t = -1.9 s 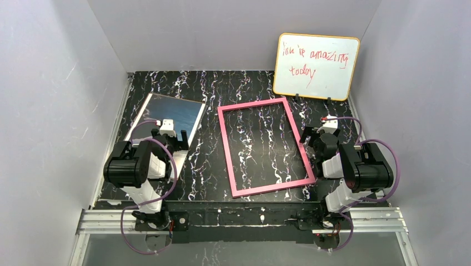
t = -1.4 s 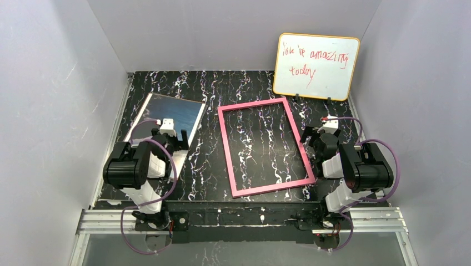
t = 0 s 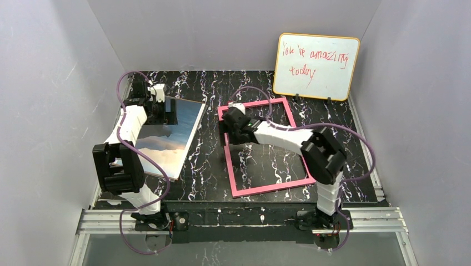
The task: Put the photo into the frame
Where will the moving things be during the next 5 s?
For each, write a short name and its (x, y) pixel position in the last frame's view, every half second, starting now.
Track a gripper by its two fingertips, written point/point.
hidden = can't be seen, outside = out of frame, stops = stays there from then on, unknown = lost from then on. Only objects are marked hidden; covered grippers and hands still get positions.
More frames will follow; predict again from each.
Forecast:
pink wooden picture frame: (262, 145) (262, 145) (259, 145) (229, 134) (212, 126) (206, 123) (204, 123) (211, 122) (222, 121) (234, 123) (243, 127)
left gripper: (174, 123)/(174, 101) (174, 125)/(174, 102) (175, 128)/(174, 104) (174, 119)/(169, 94) (174, 112)/(166, 83) (176, 105)/(165, 76) (176, 82)/(161, 58) (197, 85)/(191, 60) (210, 88)/(208, 62) (216, 95)/(215, 69) (214, 107)/(215, 83)
right gripper: (222, 144)/(222, 123) (219, 149)/(216, 132) (218, 147)/(224, 142) (193, 126)/(200, 122) (183, 109)/(189, 109) (182, 101)/(188, 104) (184, 100)/(190, 105) (196, 96)/(207, 107) (211, 100)/(224, 105) (233, 107)/(246, 108) (254, 113)/(265, 113)

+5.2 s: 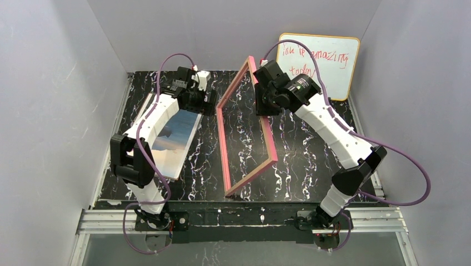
pink wooden picture frame: (244, 129) (242, 135) (242, 139) (243, 142) (243, 141) (244, 140) (244, 140) (246, 140) stops
left gripper: (211, 115)/(214, 91) (197, 127)/(204, 104) (194, 136)/(201, 117) (194, 143)/(201, 127) (199, 143)/(207, 125) (199, 143)/(207, 125) (199, 143)/(208, 125) (204, 148)/(213, 130) (197, 131)/(205, 110) (155, 105)/(158, 88) (148, 114)/(151, 97)
right gripper: (258, 115)/(269, 114) (266, 129)/(277, 128) (272, 139)/(283, 139) (276, 147)/(287, 146) (275, 146)/(285, 145) (274, 142)/(285, 141) (269, 133)/(284, 135) (266, 126)/(283, 129) (268, 129)/(283, 133) (235, 162)/(246, 165) (222, 167)/(233, 167)

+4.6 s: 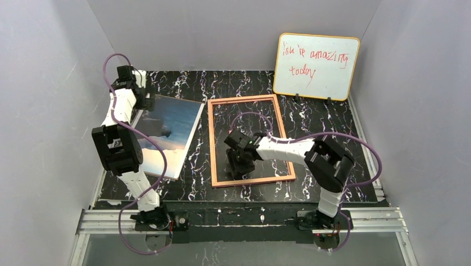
left gripper: (150, 110)/(153, 93) (147, 115)/(150, 98) (139, 117)/(143, 105) (135, 115)/(139, 105) (138, 118)/(141, 109) (140, 121)/(143, 112) stops
right gripper: (231, 176)/(242, 175) (219, 164)/(229, 165) (191, 134)/(194, 109) (191, 138)/(195, 114) (188, 134)/(195, 110) (185, 130)/(195, 106) (183, 127)/(194, 103) (178, 122)/(192, 99) (179, 126)/(191, 103) (180, 131)/(191, 106) (188, 137)/(196, 112)

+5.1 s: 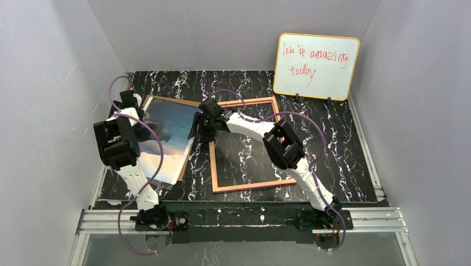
pink wooden picture frame: (249, 143) (249, 143) (249, 143) (249, 143) (249, 143) (249, 143) (249, 143) (249, 143) (249, 143) (249, 143) (244, 151)
clear plastic sheet: (158, 142) (158, 142) (158, 142) (157, 142) (156, 140) (157, 141) (159, 138) (174, 136) (241, 130) (250, 141) (250, 145)
left gripper: (141, 122)/(144, 112) (141, 122)/(144, 112) (141, 122)/(144, 112) (141, 122)/(144, 112) (141, 122)/(144, 112) (141, 122)/(144, 112) (141, 123)/(145, 113) (138, 120)/(144, 103) (174, 122)/(183, 103) (202, 128)/(210, 116) (210, 131)/(216, 120)
right gripper: (189, 138)/(197, 114) (188, 132)/(197, 108) (187, 129)/(195, 108) (183, 128)/(191, 107) (176, 122)/(186, 101) (175, 124)/(186, 102) (173, 124)/(184, 107) (190, 121)/(194, 117) (258, 109)/(261, 106) (271, 121)/(274, 118) (272, 126)/(275, 123)

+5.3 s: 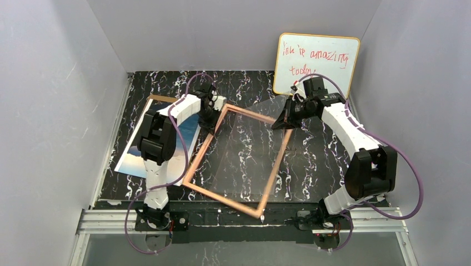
blue sky photo: (162, 141) (158, 137) (153, 132) stops
clear plastic sheet: (250, 147) (248, 145) (247, 143) (247, 136) (242, 130) (234, 134) (237, 146) stops
brown backing board: (164, 137) (159, 134) (155, 132) stops
left gripper: (212, 133)/(218, 122) (210, 133)/(216, 123) (209, 134)/(214, 123) (202, 124)/(206, 112) (183, 114)/(186, 96) (174, 129)/(180, 108) (181, 139)/(188, 120) (188, 142)/(196, 126) (189, 144)/(197, 128) stops
right gripper: (272, 128)/(274, 125) (270, 125)/(273, 122) (269, 123)/(272, 120) (267, 116)/(270, 113) (259, 110)/(262, 107) (254, 115)/(256, 112) (257, 131)/(260, 128) stops

